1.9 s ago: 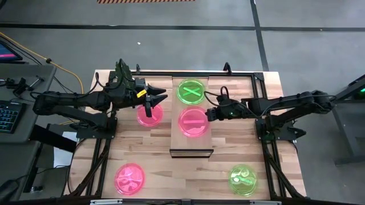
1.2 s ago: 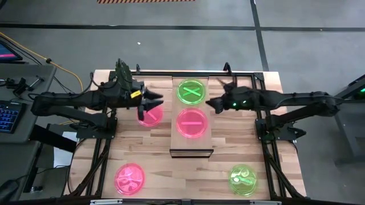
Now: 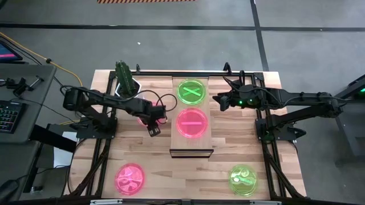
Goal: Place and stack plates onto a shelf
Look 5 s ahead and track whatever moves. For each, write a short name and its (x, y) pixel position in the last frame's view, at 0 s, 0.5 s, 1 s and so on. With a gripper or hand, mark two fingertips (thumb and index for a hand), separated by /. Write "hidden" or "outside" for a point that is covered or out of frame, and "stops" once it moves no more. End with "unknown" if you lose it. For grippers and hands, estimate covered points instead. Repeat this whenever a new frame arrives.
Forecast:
pink translucent plate: (149, 114) (149, 114) (148, 116) (150, 110) (168, 111) (188, 120) (192, 122) stops
robot's left gripper: (153, 122)/(155, 126) (152, 123)/(154, 127) (151, 127)/(151, 127) (141, 124)/(141, 124) (170, 119)/(170, 119) (184, 127)/(184, 127) (185, 129)/(185, 130) (184, 123)/(183, 129) (167, 101)/(168, 108) (161, 102)/(161, 107) (161, 102)/(161, 107)
robot's right gripper: (213, 97)/(218, 95) (214, 96)/(218, 94) (214, 97)/(218, 95) (214, 96)/(219, 94) (215, 94)/(220, 92) (216, 93)/(221, 91) (216, 93)/(221, 91) (216, 93)/(221, 91) (230, 134)/(234, 131) (244, 167)/(248, 164) (246, 168)/(251, 165)

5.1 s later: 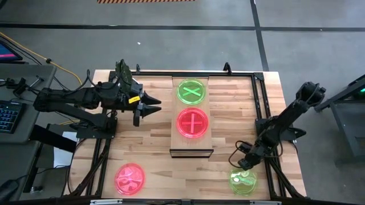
green translucent plate: (243, 180) (241, 180) (227, 177) (214, 173) (205, 155) (201, 126) (196, 97) (193, 87) (192, 88) (190, 90) (190, 91)
robot's left gripper: (161, 102)/(161, 107) (161, 102)/(161, 107) (161, 102)/(161, 107) (161, 100)/(161, 106) (159, 97)/(158, 103) (155, 91)/(153, 97) (155, 91)/(154, 97) (155, 91)/(154, 97) (155, 91)/(154, 97) (155, 91)/(154, 97) (158, 99)/(157, 105)
robot's right gripper: (246, 169)/(251, 166) (248, 168)/(248, 168) (243, 181)/(243, 181) (240, 182)/(240, 182) (208, 131)/(208, 131) (210, 94)/(210, 94) (208, 94)/(208, 94) (206, 94)/(206, 94) (204, 92)/(206, 93) (205, 85)/(209, 85) (211, 93)/(214, 89)

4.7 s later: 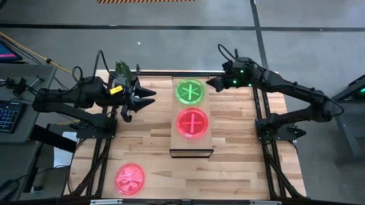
pink translucent plate: (129, 179) (129, 179) (129, 179) (129, 179) (129, 179) (129, 180) (131, 177) (147, 159) (169, 137) (192, 118) (193, 119)
robot's left gripper: (156, 93)/(155, 99) (159, 110)/(158, 115) (157, 147)/(156, 150) (144, 161)/(141, 165) (141, 165)/(138, 169) (138, 168)/(135, 172) (137, 169)/(137, 169) (137, 165)/(137, 165) (166, 118)/(166, 118) (185, 106)/(185, 106) (183, 110)/(183, 110)
robot's right gripper: (207, 83)/(210, 82) (216, 98)/(219, 94) (219, 104)/(223, 100) (219, 103)/(223, 100) (219, 102)/(223, 99) (220, 103)/(224, 99) (221, 102)/(225, 99) (221, 101)/(225, 98) stops

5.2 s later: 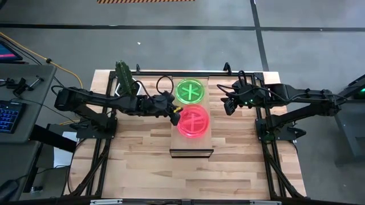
robot's left gripper: (182, 108)/(182, 108) (183, 108)/(183, 108) (182, 106)/(184, 109) (167, 90)/(168, 92) (155, 105)/(155, 105) (145, 110)/(145, 110) (140, 108)/(140, 108) (140, 108)/(140, 108) (139, 107)/(139, 107) (143, 112)/(143, 112) (143, 113)/(143, 113)
robot's right gripper: (222, 99)/(226, 95) (222, 99)/(226, 95) (222, 99)/(226, 95) (222, 98)/(226, 94) (221, 98)/(225, 94) (220, 101)/(223, 97) (222, 106)/(225, 102) (229, 118)/(229, 116) (227, 115)/(227, 115) (228, 118)/(228, 118) (228, 118)/(228, 118)

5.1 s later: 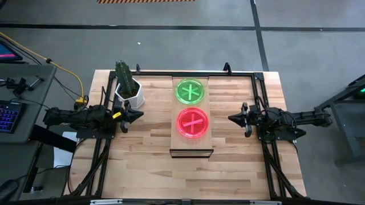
human hand: outside outside outside outside outside (0, 178)/(6, 171) (0, 187)/(3, 182) stops

